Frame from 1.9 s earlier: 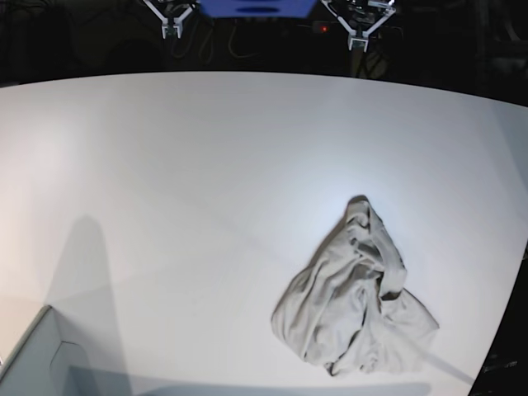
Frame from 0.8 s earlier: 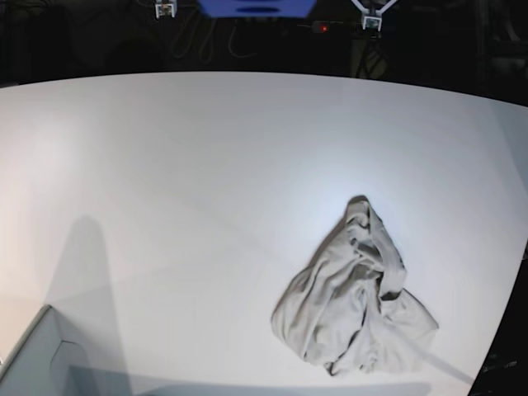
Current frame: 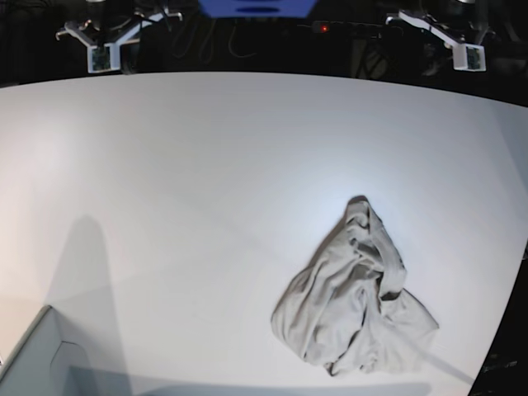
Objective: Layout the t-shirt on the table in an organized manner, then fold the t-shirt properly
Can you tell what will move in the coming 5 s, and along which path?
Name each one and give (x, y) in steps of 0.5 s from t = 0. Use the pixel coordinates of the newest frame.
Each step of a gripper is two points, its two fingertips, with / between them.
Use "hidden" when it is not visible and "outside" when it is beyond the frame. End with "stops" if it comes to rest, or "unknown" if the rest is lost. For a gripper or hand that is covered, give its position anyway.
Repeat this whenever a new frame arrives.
grey t-shirt: (353, 304) (353, 304) (352, 304) (351, 305) (338, 294) (272, 239) (246, 217) (246, 217) (251, 214) (268, 208) (290, 198)
robot's left gripper: (427, 69)/(427, 69) (424, 174)/(401, 180) (401, 208)/(382, 219) (364, 217)/(349, 221) (285, 266)/(283, 266) (151, 223)/(127, 206) (341, 249)/(307, 249) (365, 219)/(337, 227) (365, 214)/(364, 214) (428, 181)/(427, 181) (460, 176)/(460, 176)
robot's right gripper: (133, 71)/(131, 71) (149, 148)/(127, 147) (146, 136)/(121, 137) (147, 132)/(122, 133) (98, 151)/(75, 148) (43, 146)/(22, 140) (49, 145)/(28, 138) (72, 149)/(49, 144) (72, 149)/(49, 144) (75, 149)/(52, 144) (162, 132)/(136, 134)

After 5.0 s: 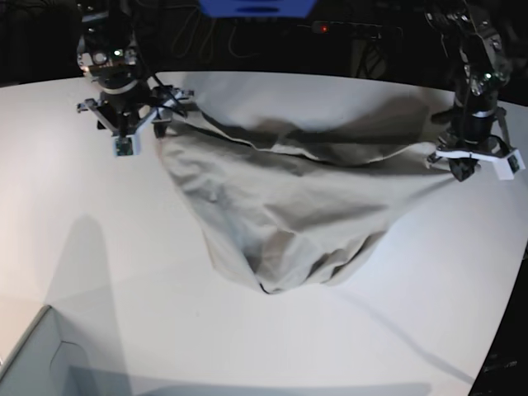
grey t-shirt: (290, 198) (300, 188) (299, 223) (334, 300) (392, 318) (368, 312) (308, 305) (262, 292) (243, 283) stops
robot's left gripper: (460, 176)/(460, 176) (464, 171)/(464, 172) (455, 214)/(455, 214) (494, 355)/(494, 356) outside outside (525, 320)/(523, 323) (419, 215)/(405, 227) (400, 223)/(387, 236) (405, 225)/(394, 239) (388, 244)/(387, 244)
robot's right gripper: (162, 132)/(136, 134) (197, 122)/(169, 126) (161, 207)/(158, 207) outside outside outside outside (69, 341)/(66, 341) (109, 309)/(80, 310) (214, 266)/(186, 277) (247, 252)/(223, 265)

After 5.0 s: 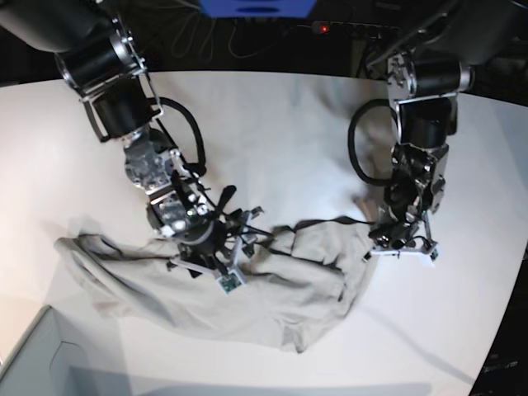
grey t-shirt: (239, 283) (242, 279) (241, 268) (248, 252) (230, 242) (232, 244) (233, 245) (233, 244) (229, 243) (263, 268) (262, 316)
robot's left gripper: (388, 244)/(387, 244) (413, 241)/(413, 242) (423, 246)/(422, 246) (472, 283)/(471, 284) (471, 263)/(470, 263) (456, 267)/(455, 268) (455, 261)/(454, 261) (452, 236)/(451, 236) (454, 232)/(453, 232) (514, 308)/(513, 308) outside
robot's right gripper: (247, 252)/(223, 265) (246, 245)/(224, 256) (220, 242)/(218, 243) (131, 243)/(129, 243) (76, 202)/(74, 202) (93, 273)/(82, 274) (139, 217)/(113, 219) (155, 202)/(130, 203) (137, 194)/(136, 194) (71, 299)/(69, 299) outside

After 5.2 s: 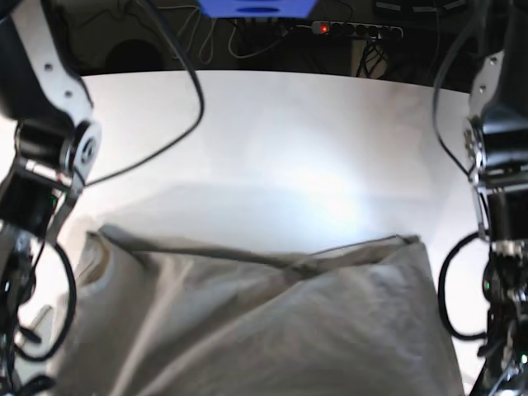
grey t-shirt: (256, 338) (246, 375) (246, 334) (247, 293) (252, 243) (262, 203) (264, 197) (262, 206) (262, 213) stops
robot's left gripper: outside outside outside (448, 301)/(447, 302) (470, 187)/(469, 188) (485, 154)/(485, 155) (501, 159)/(500, 159) (488, 191)/(488, 191) (479, 214)/(478, 214) (489, 213)/(471, 228) (483, 165)/(467, 180)
robot's right gripper: outside outside outside (98, 281)/(97, 281) (111, 132)/(110, 133) (102, 91)/(100, 91) (98, 83)/(96, 83) (121, 168)/(119, 168) (113, 216)/(112, 216) (131, 208)/(114, 213) (116, 162)/(93, 166)

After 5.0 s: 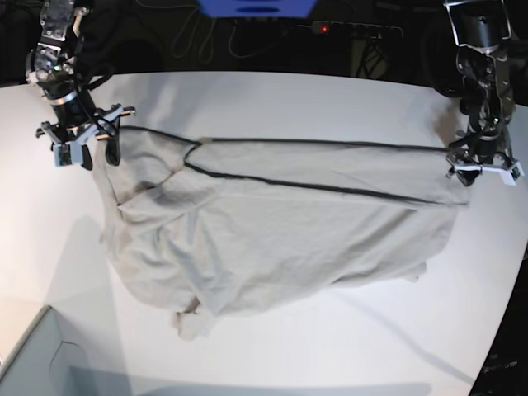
robot's left gripper: (483, 165)/(467, 180) (491, 215)/(473, 231) (470, 208)/(452, 223) (469, 205)/(455, 216) (465, 217)/(464, 218) (470, 240)/(469, 241) (470, 225)/(469, 226) (486, 194)/(469, 208) (481, 204)/(466, 219) (480, 206)/(466, 221) (478, 222)/(477, 223)
robot's right gripper: (116, 162)/(93, 166) (137, 205)/(112, 211) (146, 207)/(123, 213) (152, 208)/(128, 215) (150, 216)/(127, 223) (144, 216)/(141, 217) (131, 224)/(130, 224) (131, 216)/(124, 218) (135, 204)/(126, 207) (134, 201)/(125, 204) (133, 208)/(124, 210)

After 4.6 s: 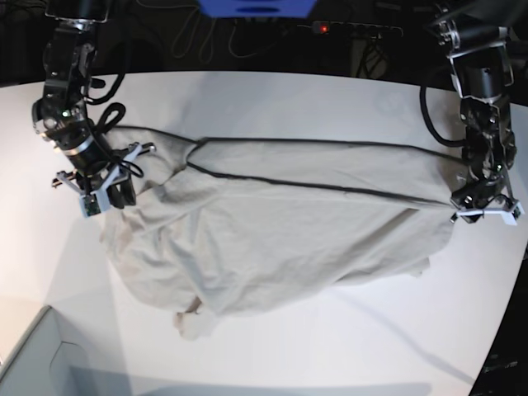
grey t-shirt: (263, 217) (264, 217) (265, 217) (265, 217) (265, 217) (265, 217) (265, 215) (263, 203) (262, 190) stops
robot's left gripper: (479, 207)/(468, 219) (480, 230)/(479, 231) (484, 209)/(483, 210) (492, 203)/(491, 203) (492, 204)/(492, 204) (492, 204)/(491, 205) (492, 205)/(491, 205) (493, 181)/(492, 182) (490, 134)/(483, 139) (512, 166)/(494, 182) (436, 200)/(417, 215)
robot's right gripper: (133, 201)/(125, 204) (132, 213)/(123, 216) (151, 205)/(126, 210) (140, 210)/(129, 212) (135, 210)/(133, 211) (150, 217)/(125, 222) (140, 210)/(139, 210) (123, 105)/(121, 106) (146, 45)/(141, 47) (113, 103)/(94, 109) (154, 212)/(139, 214)

